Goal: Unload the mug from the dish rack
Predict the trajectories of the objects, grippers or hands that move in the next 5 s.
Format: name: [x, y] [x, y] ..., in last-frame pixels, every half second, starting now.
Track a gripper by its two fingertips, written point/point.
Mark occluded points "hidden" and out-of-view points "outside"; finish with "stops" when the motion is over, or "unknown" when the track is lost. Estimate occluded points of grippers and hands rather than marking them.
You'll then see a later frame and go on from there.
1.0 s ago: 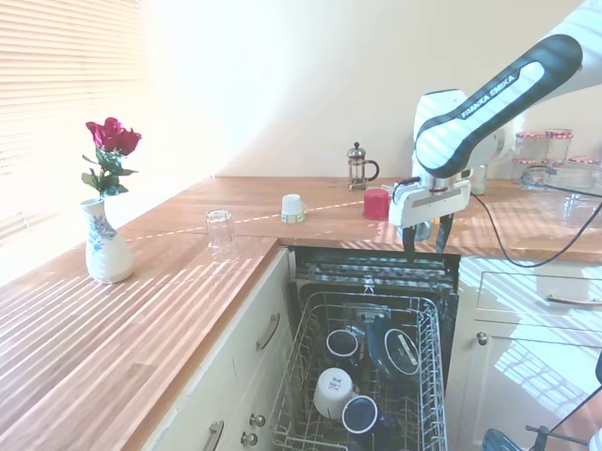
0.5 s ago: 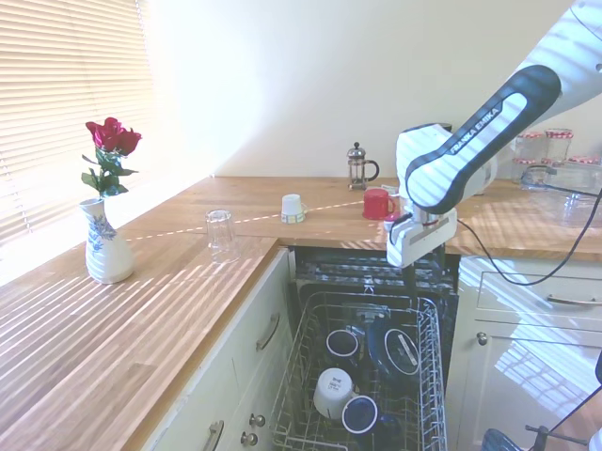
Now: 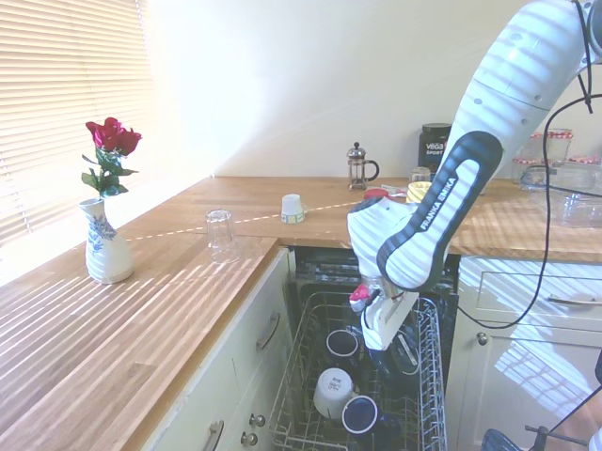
dark blue mug: [364, 424] [364, 424] [364, 424] [364, 424] [364, 424] [363, 421] [360, 417] [340, 396] [332, 338] [342, 256] [352, 220]
gripper: [413, 344]/[399, 369] [407, 400]/[400, 430] [395, 414]/[394, 447] [397, 421]/outside [394, 421]/[394, 449] [393, 425]/[393, 440] [389, 427]/[389, 430] [369, 394]/[369, 396] [359, 340]/[359, 341] [362, 241]/[361, 242] [365, 221]/[364, 221]

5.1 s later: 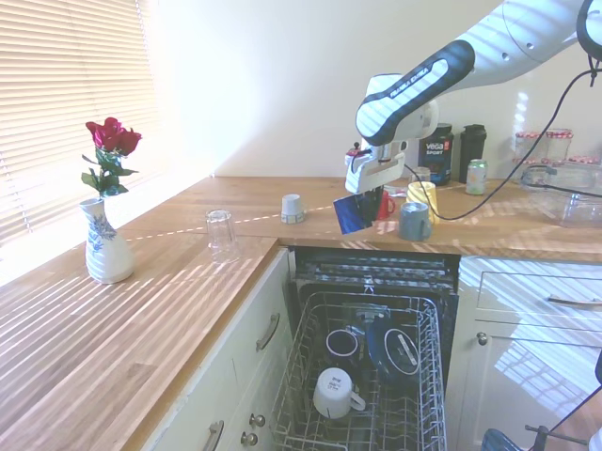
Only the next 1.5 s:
gripper: [371, 220]/[370, 221] [382, 227]/[381, 227] [378, 231]/[377, 232] [373, 230]/[372, 230]

